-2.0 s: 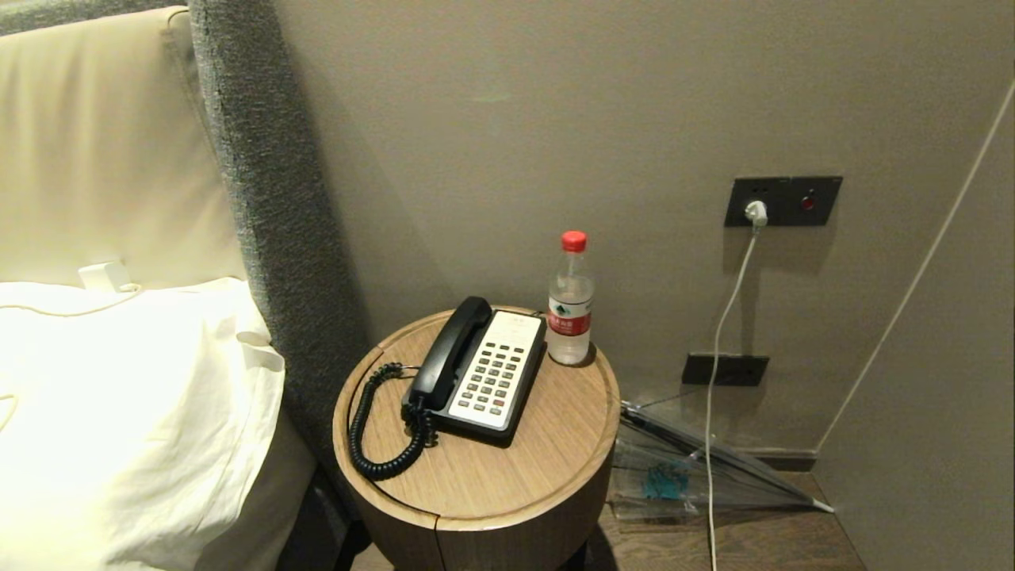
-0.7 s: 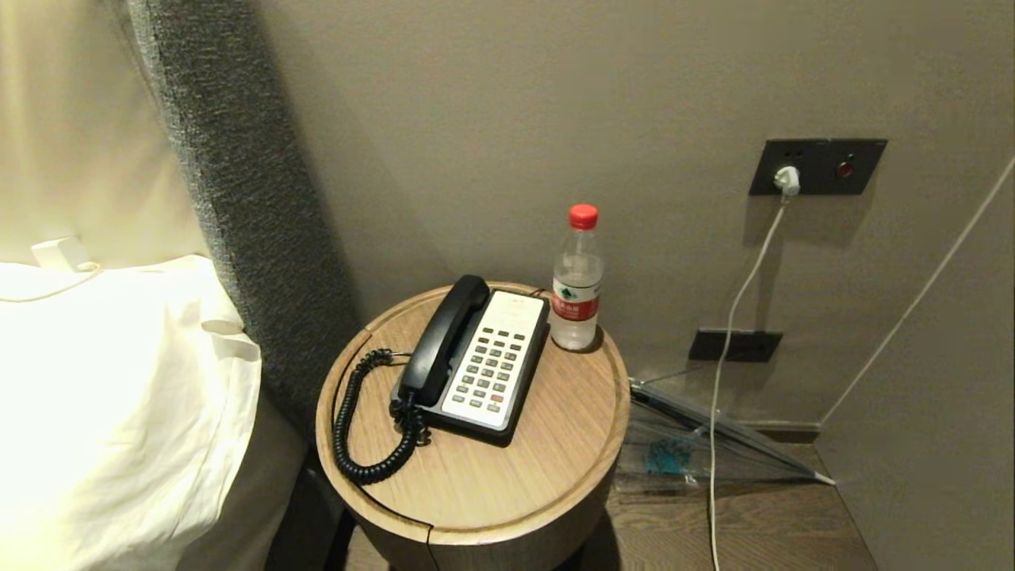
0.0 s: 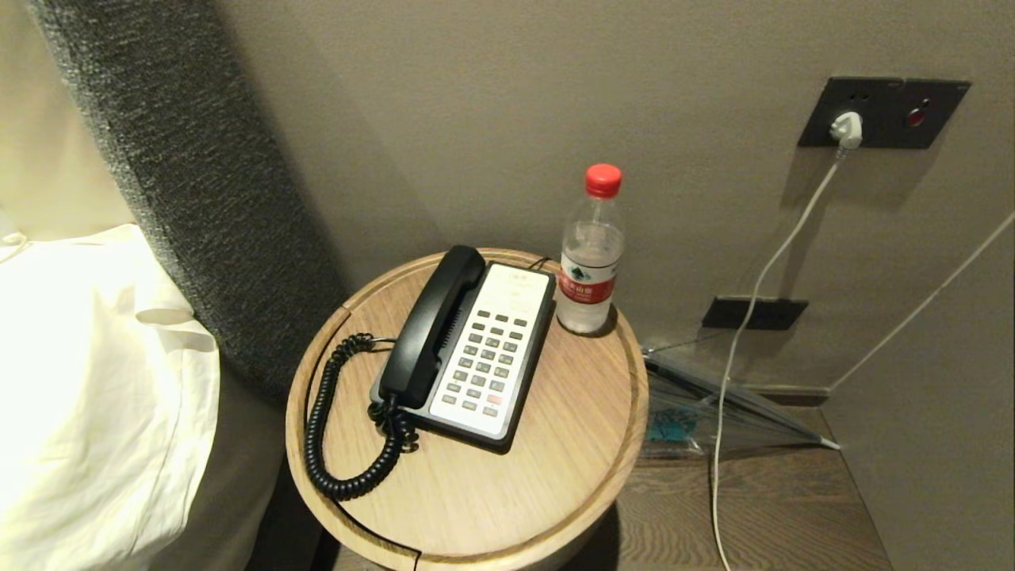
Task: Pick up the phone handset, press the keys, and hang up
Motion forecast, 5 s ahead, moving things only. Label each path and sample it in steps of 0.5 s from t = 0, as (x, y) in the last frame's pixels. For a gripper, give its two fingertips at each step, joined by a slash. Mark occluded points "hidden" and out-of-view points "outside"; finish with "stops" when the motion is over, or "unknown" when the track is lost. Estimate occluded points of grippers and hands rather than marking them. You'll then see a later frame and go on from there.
robot's left gripper: outside outside outside outside outside (90, 220)/(95, 221) (326, 212)/(345, 218) (328, 240)/(388, 264) (353, 277)/(427, 322) (362, 281)/(441, 325) (372, 282)/(457, 315)

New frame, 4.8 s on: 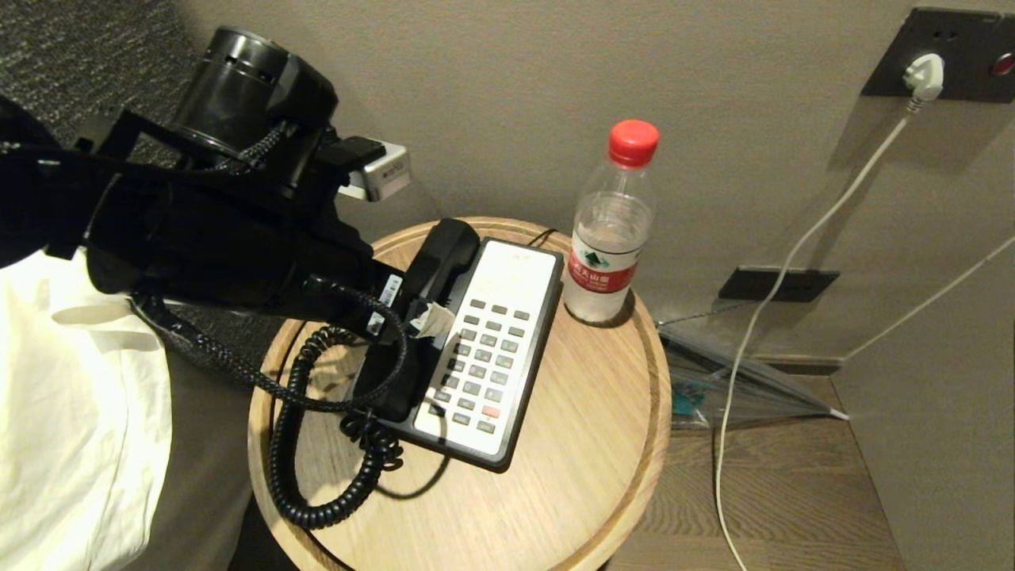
black phone handset: (416, 320) (416, 320) (412, 320) (405, 316) (279, 306) (146, 296) (24, 261) (22, 309) (3, 335) (4, 344) (15, 357)
robot's left gripper: (367, 281)/(450, 318) (377, 285)/(460, 317) (400, 299)/(433, 312) (393, 296)/(426, 309) (363, 254)/(401, 265) (242, 256)/(279, 244) outside outside outside outside outside
robot's right gripper: outside outside outside outside outside outside outside outside outside outside (1013, 293)/(1013, 294)

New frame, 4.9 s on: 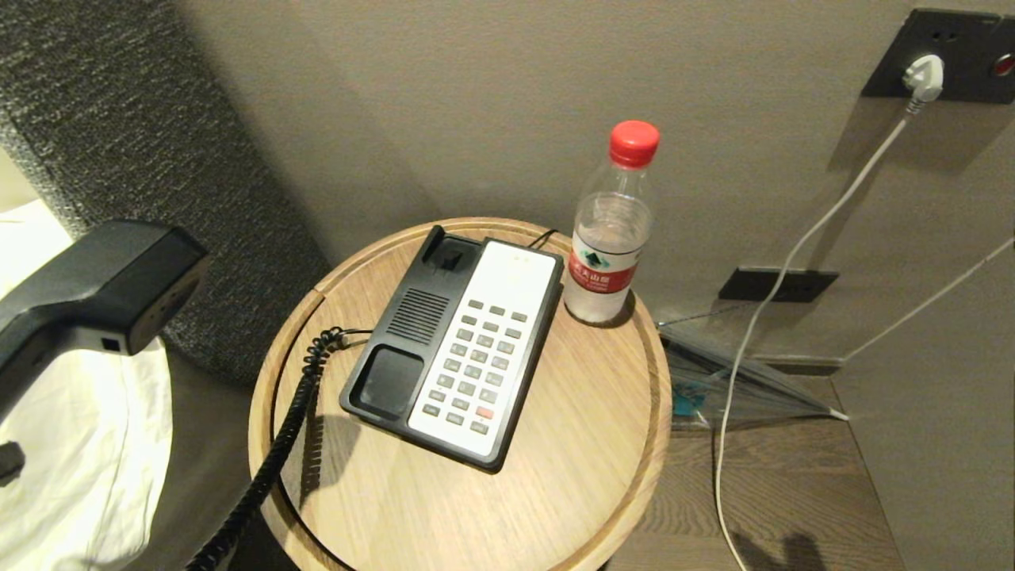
black phone handset: (13, 355) (27, 367) (41, 379) (48, 394) (56, 405) (67, 413) (75, 423) (79, 430) (84, 436) (87, 443) (90, 450)
robot's left gripper: outside (27, 451)/outside (35, 456)/outside (47, 460)/(7, 445) (67, 473)/(36, 460) (89, 473)/(62, 461) (92, 477)/(67, 467) (96, 482)/(73, 472) (102, 487)/(81, 478) (106, 496)/(86, 489) (108, 501)/(88, 494)
robot's right gripper: outside (791, 243)/(792, 243) (655, 221)/(657, 221) (566, 285)/(568, 285) (539, 321)/(542, 321) (521, 331)/(523, 330) (510, 339)/(512, 338) (508, 344)/(510, 343) (510, 341)/(513, 340) (508, 329)/(510, 328) (495, 349)/(498, 348)

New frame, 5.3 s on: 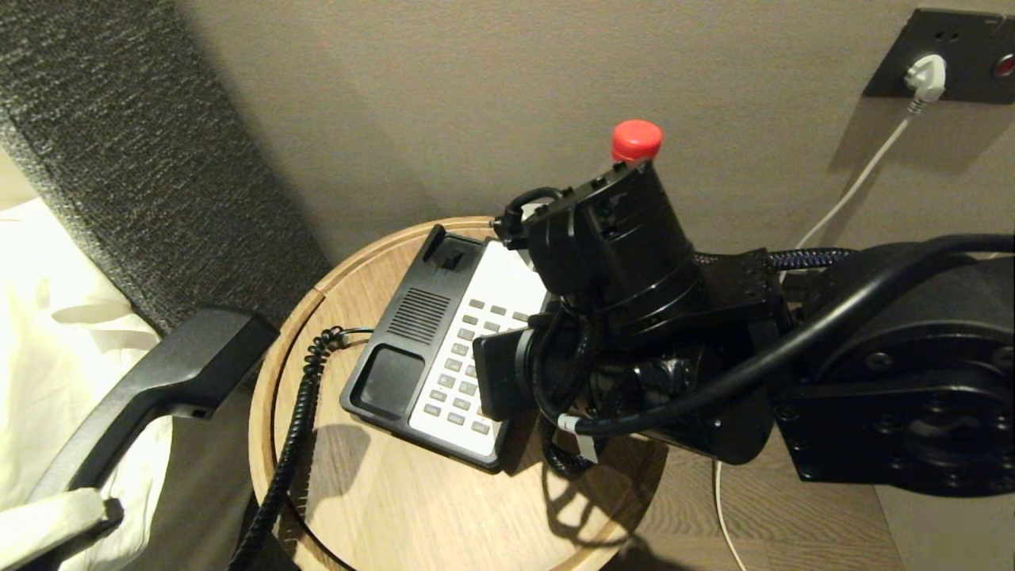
black phone handset: (90, 450) (90, 452) (90, 453) (92, 456) (95, 460) (97, 462) (98, 465) stops
robot's left gripper: (108, 501)/(88, 494) (107, 503)/(87, 497) (108, 505)/(89, 498) (107, 504)/(87, 498) (110, 510)/(92, 504) (112, 512)/(94, 507) (113, 514)/(96, 509) (116, 514)/(100, 509) stops
robot's right gripper: (496, 349)/(498, 349) (498, 353)/(500, 352) (500, 357)/(502, 356) (506, 357)/(509, 356) (504, 350)/(507, 350) (504, 369)/(506, 368) (502, 375)/(505, 375) (502, 379)/(505, 378) (504, 387)/(506, 386) (505, 395)/(508, 394) (507, 407)/(510, 406)

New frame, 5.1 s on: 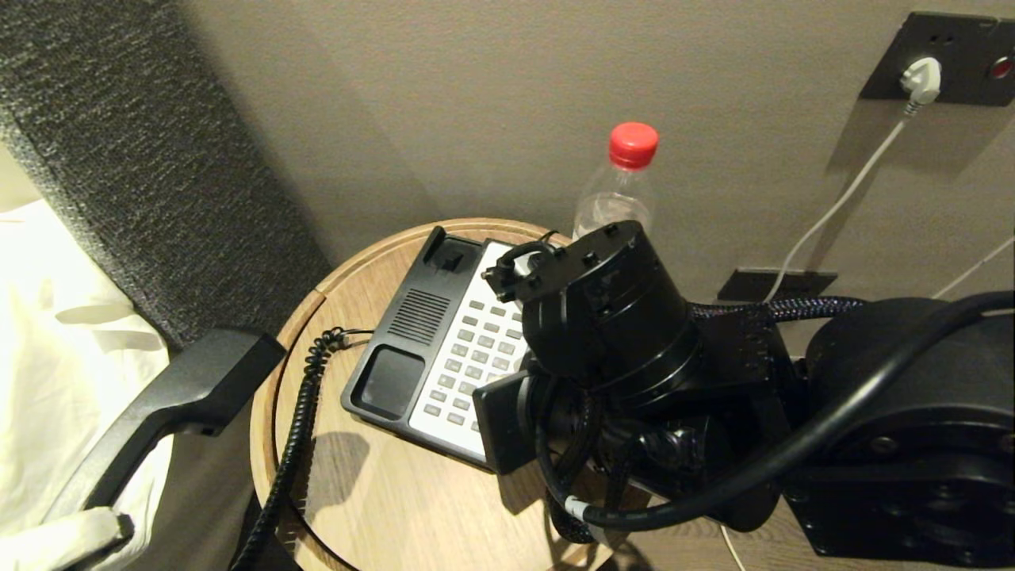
black phone handset: (101, 469) (106, 478) (103, 481) (103, 482) (104, 484) (105, 484) (107, 489) (133, 494) (198, 452) (293, 342) (368, 324)
robot's left gripper: (121, 519)/(105, 514) (122, 525)/(107, 521) (118, 529)/(101, 527) (118, 530)/(101, 528) (120, 531)/(103, 530) (120, 531)/(104, 530) (122, 533)/(106, 531) (126, 535)/(114, 540) (203, 453)/(220, 473) (298, 289)/(335, 298) (372, 286)/(408, 296)
robot's right gripper: (508, 404)/(510, 403) (510, 380)/(512, 379) (495, 374)/(497, 373) (480, 410)/(482, 409) (488, 425)/(490, 424) (489, 430)/(491, 428) (496, 419)/(498, 418) (518, 392)/(520, 391) (591, 369)/(593, 368) (668, 356)/(671, 355) (727, 350)/(729, 349)

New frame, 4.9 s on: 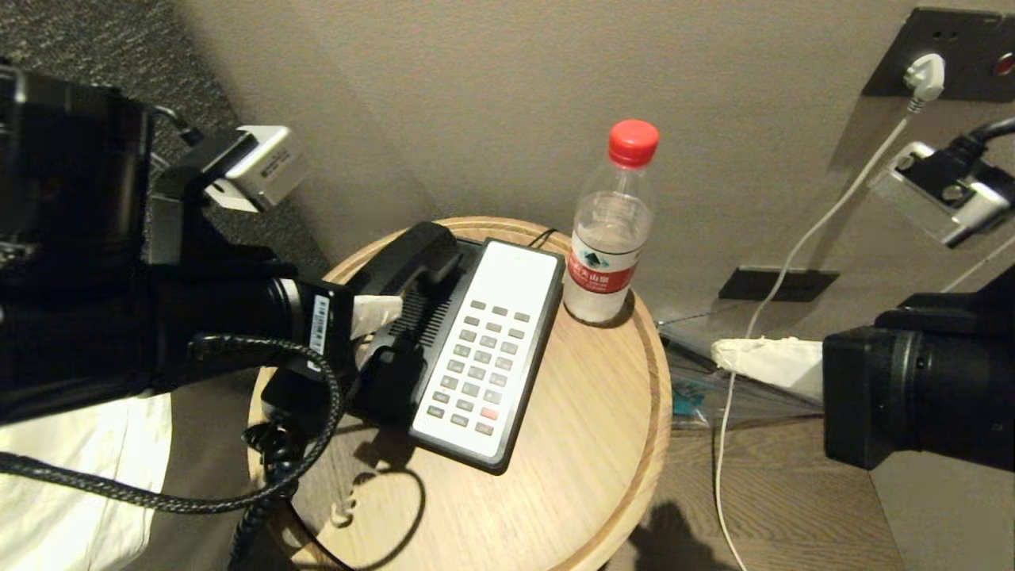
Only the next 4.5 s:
black phone handset: (360, 327) (390, 317) (410, 312) (417, 317) stops
robot's left gripper: (358, 292)/(395, 302) (392, 274)/(428, 283) (408, 273)/(443, 282) (411, 289)/(445, 298) (398, 293)/(452, 306) (368, 266)/(449, 281) (315, 299)/(333, 301) (209, 407)/(212, 406) (160, 489)/(161, 488) (163, 499)/(164, 499)
robot's right gripper: (716, 350)/(718, 350) (755, 365)/(756, 364) (766, 369)/(768, 369) (766, 372)/(768, 371) (767, 376)/(769, 375) (773, 394)/(775, 394) (758, 388)/(760, 387) (674, 388)/(676, 388) (565, 422)/(567, 421) (512, 418)/(514, 416)

